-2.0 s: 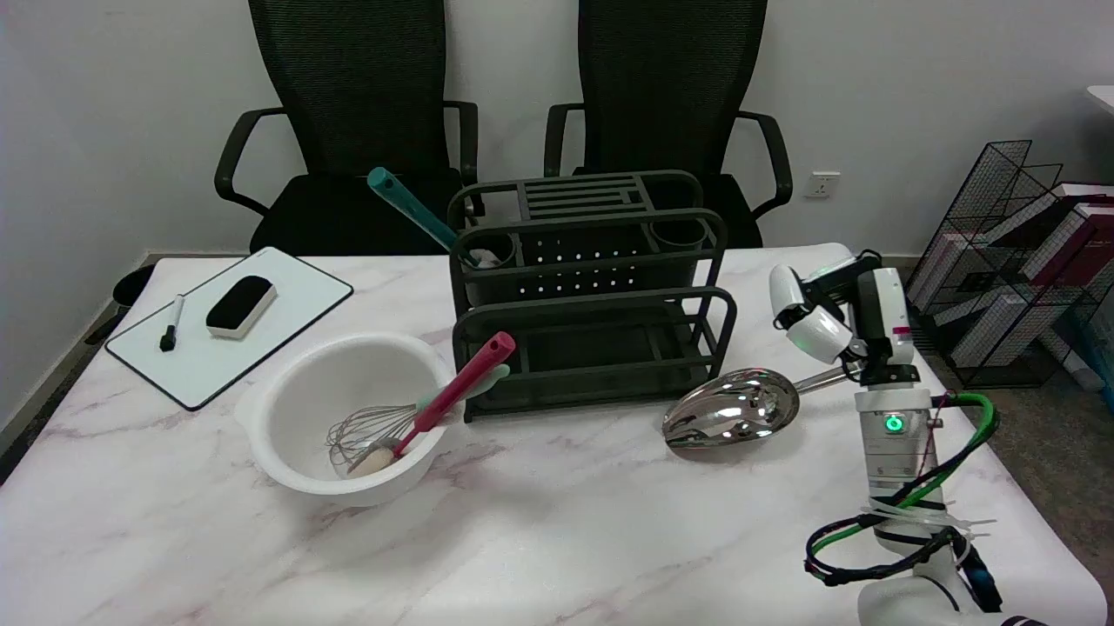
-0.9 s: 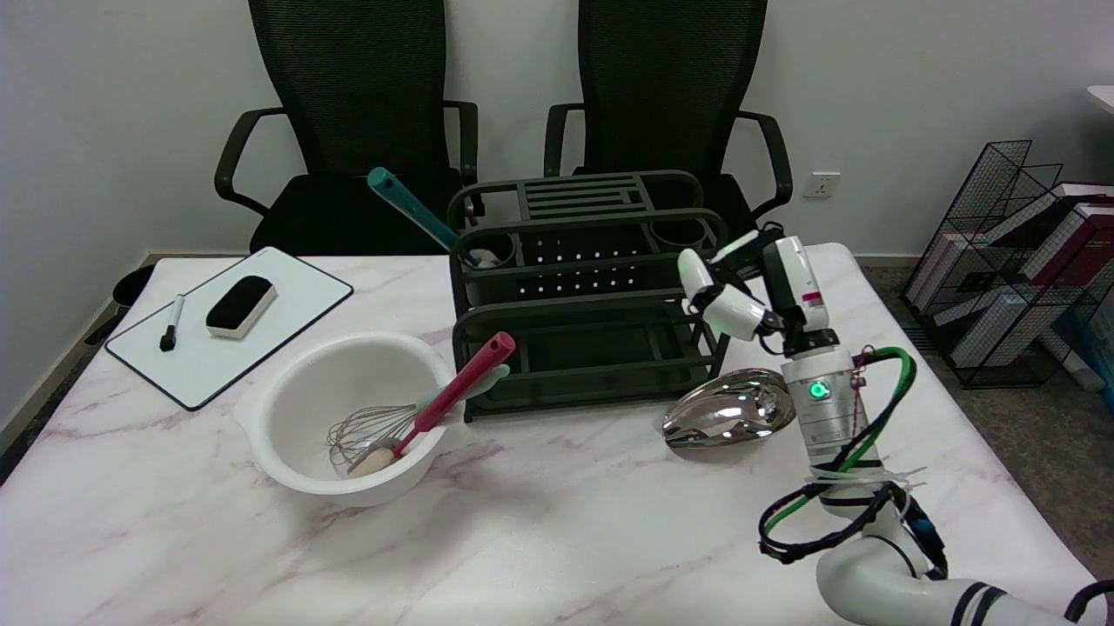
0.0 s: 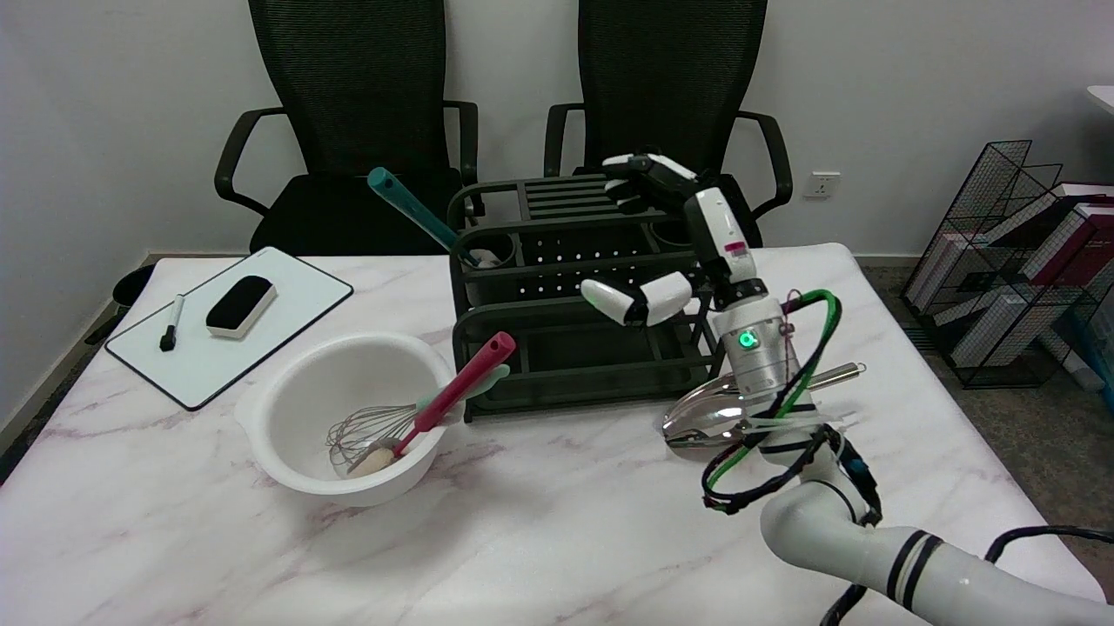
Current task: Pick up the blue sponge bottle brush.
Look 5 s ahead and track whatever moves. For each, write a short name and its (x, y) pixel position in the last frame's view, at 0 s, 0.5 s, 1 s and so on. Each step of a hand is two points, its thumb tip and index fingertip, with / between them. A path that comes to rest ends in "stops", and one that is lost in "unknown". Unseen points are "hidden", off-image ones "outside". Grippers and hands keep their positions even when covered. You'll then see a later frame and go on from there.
five-fingered robot hand: (583, 285)/(604, 163) (534, 261)/(547, 169) (493, 233)/(507, 134) (450, 223)/(463, 124) (405, 221)/(417, 119) (364, 233)/(376, 126) (334, 249)/(346, 140) (320, 261)/(336, 148) (322, 264)/(338, 157) (325, 260)/(341, 167) (327, 255)/(344, 173)

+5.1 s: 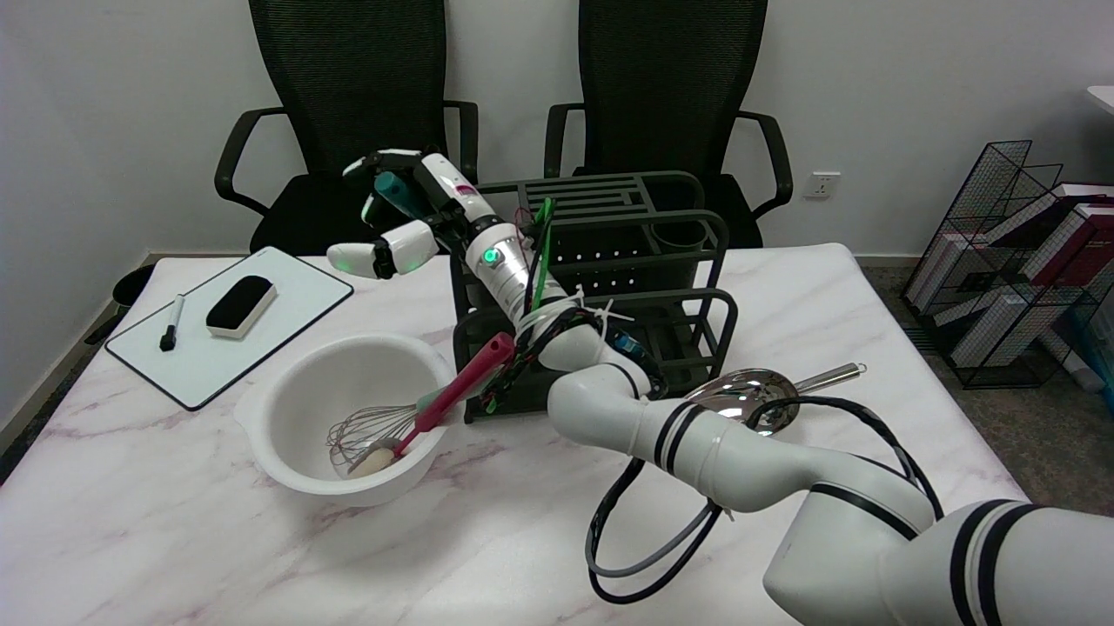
blue sponge bottle brush: (446, 233) (447, 231) (449, 221) (449, 214) (452, 210) (458, 205) (467, 193) (467, 177) (460, 148) (465, 117) (469, 99)
five-fingered robot hand: (327, 254)/(345, 174) (327, 230)/(374, 191) (332, 195)/(374, 176) (340, 172)/(371, 164) (352, 157)/(377, 155) (364, 146)/(388, 148) (379, 120)/(404, 125) (378, 97)/(402, 103) (371, 59)/(397, 66) (379, 14)/(407, 18) (380, 3)/(411, 6)

